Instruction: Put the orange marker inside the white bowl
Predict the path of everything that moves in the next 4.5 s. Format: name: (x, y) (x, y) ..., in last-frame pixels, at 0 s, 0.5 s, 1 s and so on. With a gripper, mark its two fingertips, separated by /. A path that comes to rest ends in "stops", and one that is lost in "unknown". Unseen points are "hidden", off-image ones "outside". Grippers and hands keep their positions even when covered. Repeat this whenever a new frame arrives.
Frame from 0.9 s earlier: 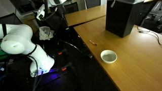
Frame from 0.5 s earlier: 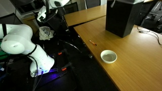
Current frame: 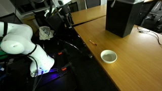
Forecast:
orange marker: (93, 43) (93, 43) (93, 43) (93, 43) (93, 43) (93, 43) (98, 44) (105, 47) (108, 52) (110, 57)
gripper: (73, 30)/(73, 25) (80, 35)/(83, 29) (85, 39)/(90, 34) (89, 43)/(95, 39) (92, 44)/(96, 41) (93, 44)/(94, 43) (98, 44)/(98, 44) (107, 46)/(108, 45) (112, 52)/(113, 51) (111, 57)/(114, 55)

